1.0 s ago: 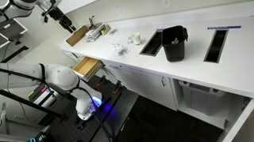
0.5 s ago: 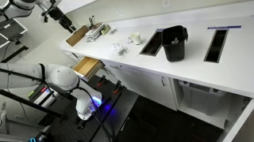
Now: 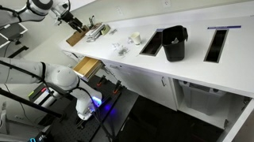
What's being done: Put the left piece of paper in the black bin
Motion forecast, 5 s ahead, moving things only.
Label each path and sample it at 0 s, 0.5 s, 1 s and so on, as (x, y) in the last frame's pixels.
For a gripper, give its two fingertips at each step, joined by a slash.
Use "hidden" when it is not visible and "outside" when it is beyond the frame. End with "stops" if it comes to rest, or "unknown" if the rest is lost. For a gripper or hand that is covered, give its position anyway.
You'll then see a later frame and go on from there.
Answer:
crumpled white paper: (116, 46) (116, 46) (116, 46) (116, 46) (116, 46) (116, 46) (116, 46) (117, 45) (118, 43) (119, 41) (122, 38)
gripper: (85, 31)/(81, 33) (98, 36)/(93, 37) (102, 39)/(97, 40) (104, 39)/(100, 39) (110, 43)/(105, 42) (113, 44)/(109, 43) (116, 46)/(112, 45) (114, 46)/(114, 46) (112, 43)/(112, 43) (112, 41)/(112, 41) (118, 40)/(118, 40)

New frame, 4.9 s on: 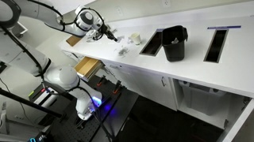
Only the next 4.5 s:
crumpled white paper: (120, 39) (126, 37) (129, 34) (142, 32) (154, 31) (166, 30) (166, 37) (167, 41) stops
gripper: (117, 41)/(117, 41) (124, 39)/(124, 39) (126, 36)/(125, 36) (134, 34)/(134, 34) (151, 32)/(151, 32) (163, 30)/(163, 30) (169, 30)/(168, 28) (168, 29)/(166, 24) (161, 26)/(158, 21) (145, 24)/(141, 19)

